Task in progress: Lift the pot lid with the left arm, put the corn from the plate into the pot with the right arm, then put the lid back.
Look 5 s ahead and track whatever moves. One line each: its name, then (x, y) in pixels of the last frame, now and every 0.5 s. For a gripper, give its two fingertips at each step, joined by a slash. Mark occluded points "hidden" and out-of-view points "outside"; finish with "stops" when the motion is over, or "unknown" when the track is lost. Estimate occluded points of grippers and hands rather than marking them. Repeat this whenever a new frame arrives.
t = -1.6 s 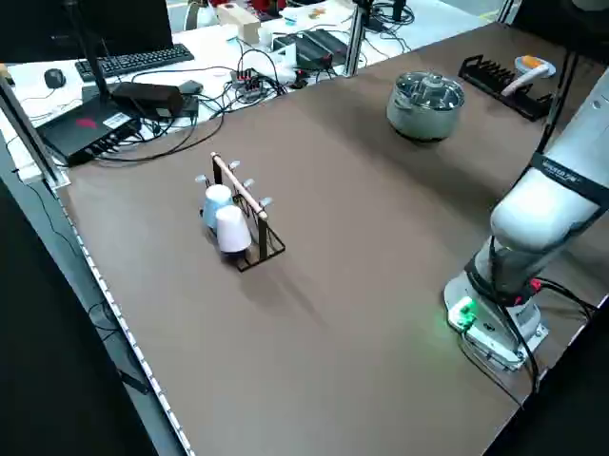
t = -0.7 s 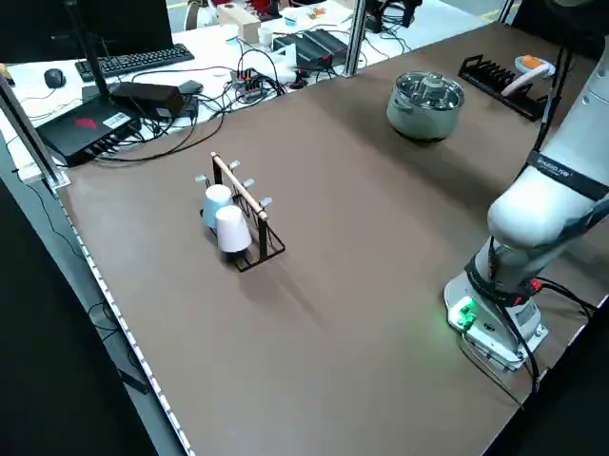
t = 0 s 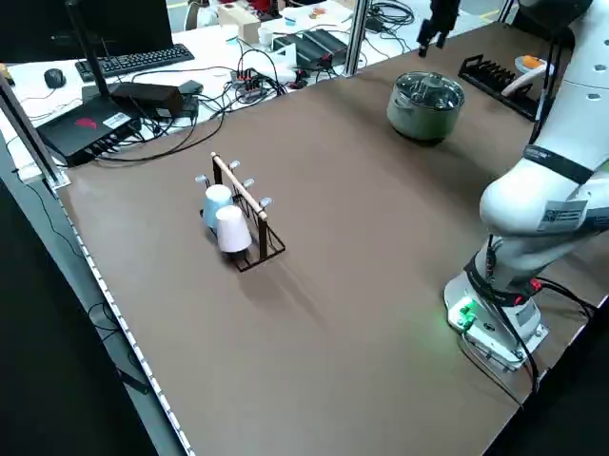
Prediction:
glass pot lid: (429, 90) (429, 90) (429, 90) (429, 90) (429, 90) (427, 80) (425, 70) (418, 64) (393, 73) (369, 83) (350, 93)
orange-yellow corn cob: (533, 63) (533, 63) (533, 63) (533, 63) (533, 63) (534, 57) (535, 50) (533, 45) (519, 40) (506, 36) (487, 41)
left gripper: (422, 56)/(440, 48) (428, 69)/(438, 59) (430, 78)/(437, 68) (429, 80)/(437, 72) (430, 85)/(436, 79) (428, 74)/(434, 69) (426, 64)/(432, 58) (419, 57)/(425, 52) (393, 65)/(402, 62) (367, 74)/(378, 71) (346, 83)/(360, 81)
right gripper: outside outside (530, 66)/(543, 57) (529, 68)/(541, 60) (530, 67)/(539, 60) (531, 61)/(539, 54) (531, 55)/(540, 48) (529, 49)/(538, 42) (514, 44)/(523, 37) (500, 39)/(509, 31) (480, 44)/(490, 36)

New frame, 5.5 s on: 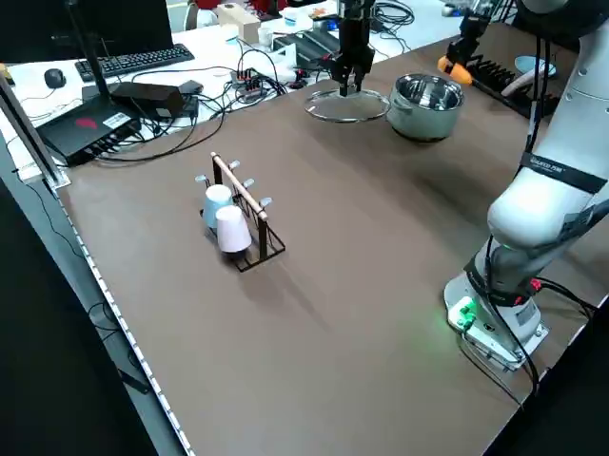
glass pot lid: (347, 105) (345, 106) (345, 107) (346, 107) (357, 98) (371, 87) (386, 80) (404, 79) (422, 78) (430, 82) (430, 86)
orange-yellow corn cob: (455, 70) (434, 90) (427, 97) (424, 102) stops
left gripper: (344, 95)/(358, 91) (341, 97)/(355, 93) (341, 97)/(356, 93) (342, 98)/(357, 94) (355, 89)/(368, 85) (370, 78)/(382, 75) (387, 72)/(397, 68) (406, 72)/(414, 68) (426, 73)/(432, 68) (433, 77)/(439, 71) (433, 81)/(438, 76)
right gripper: (447, 73)/(458, 65) (427, 91)/(438, 84) (424, 97)/(435, 90) (425, 102)/(436, 93) (446, 71)/(458, 63) (472, 31)/(484, 25) (488, 8)/(500, 2) outside outside outside outside

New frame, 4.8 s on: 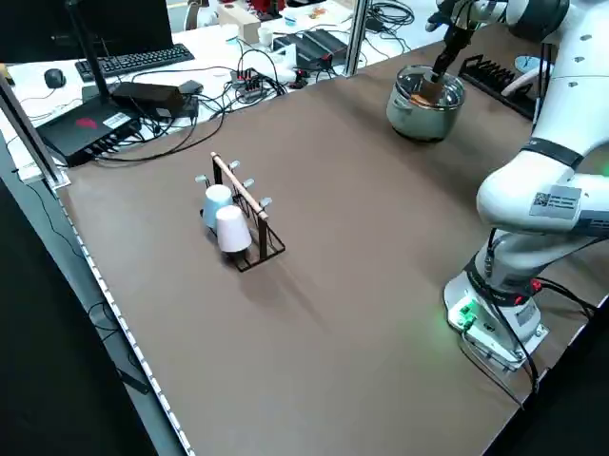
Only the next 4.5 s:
left gripper: (433, 81)/(439, 75) (432, 83)/(438, 77) (431, 82)/(437, 76) (432, 83)/(437, 76) (433, 85)/(438, 75) (424, 69)/(434, 60) (408, 41)/(426, 34) (393, 13)/(417, 8) (385, 9)/(413, 3) (378, 11)/(409, 4)

